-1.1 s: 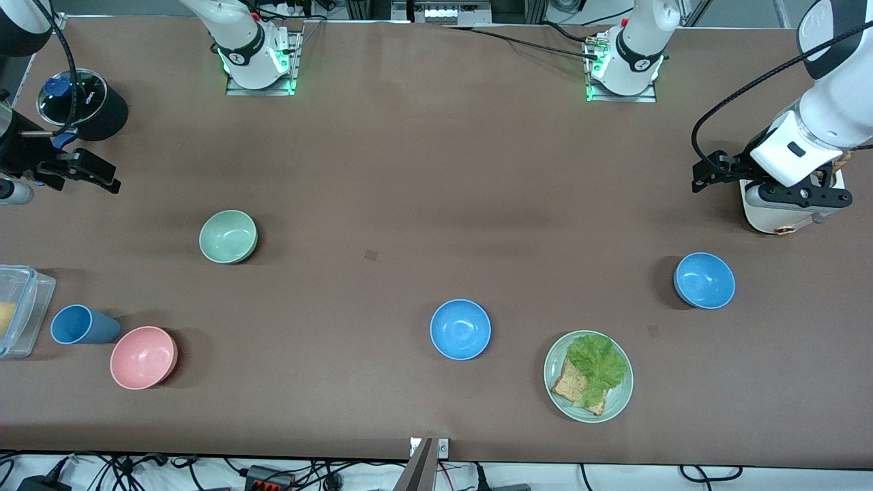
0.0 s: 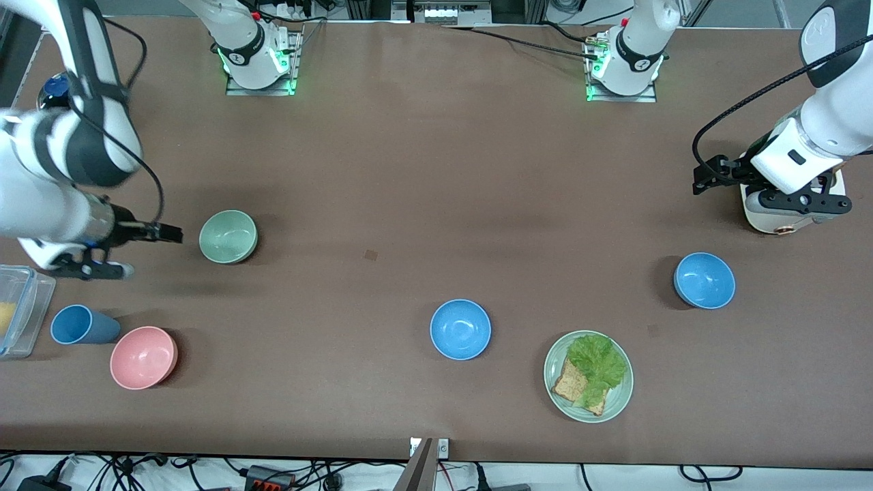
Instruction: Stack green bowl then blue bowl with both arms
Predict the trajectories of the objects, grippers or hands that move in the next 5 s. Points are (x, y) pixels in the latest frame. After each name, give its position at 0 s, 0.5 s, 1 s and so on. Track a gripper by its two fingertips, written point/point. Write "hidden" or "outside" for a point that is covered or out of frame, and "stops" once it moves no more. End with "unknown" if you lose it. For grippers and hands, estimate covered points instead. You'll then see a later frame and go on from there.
green bowl: (228, 236) (228, 236) (228, 236) (259, 242) (328, 242) (417, 222) (446, 220) stops
blue bowl: (704, 280) (704, 280) (704, 280) (704, 280) (704, 280) (704, 280) (704, 280) (704, 280) (696, 274) (644, 253) (571, 226)
robot's left gripper: (695, 191)/(744, 195) (695, 199)/(744, 203) (699, 234)/(749, 237) (729, 286)/(777, 285) (748, 322)/(792, 321) (728, 309)/(768, 310) (717, 277)/(754, 278) (707, 273)/(735, 274) (716, 278)/(719, 278) (700, 261)/(702, 262) (639, 247)/(641, 248)
robot's right gripper: (135, 235)/(177, 237) (173, 242)/(209, 244) (194, 238)/(217, 239) (207, 239)/(209, 239) (299, 247)/(301, 247) (404, 217)/(406, 217) (419, 220)/(425, 220) (360, 246)/(396, 249) (239, 249)/(284, 261) (162, 266)/(208, 274) (49, 236)/(99, 241)

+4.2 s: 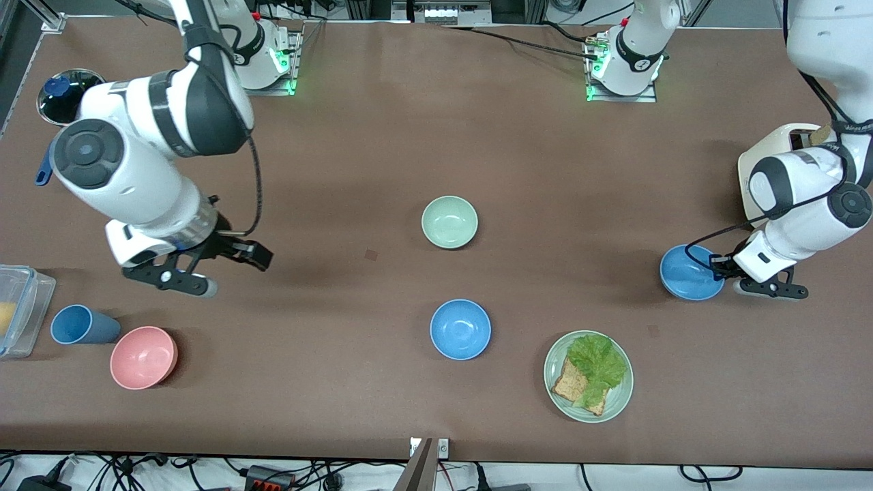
blue bowl: (692, 271) (619, 244) (546, 216) (473, 188) (459, 198) (448, 209) (445, 210) (448, 218) stops
robot's left gripper: (716, 278)/(718, 278) (679, 254)/(682, 255) (605, 239)/(607, 239) (503, 198)/(505, 198) (476, 208)/(478, 209) (473, 216)/(475, 217) (469, 217)/(471, 218) (473, 219)/(488, 222) (532, 240)/(550, 244) (610, 249)/(629, 256) (651, 240)/(680, 251)
robot's right gripper: (216, 254)/(262, 265) (123, 262)/(168, 271) (37, 224)/(89, 228) (55, 205)/(105, 208) (65, 182)/(114, 185) stops

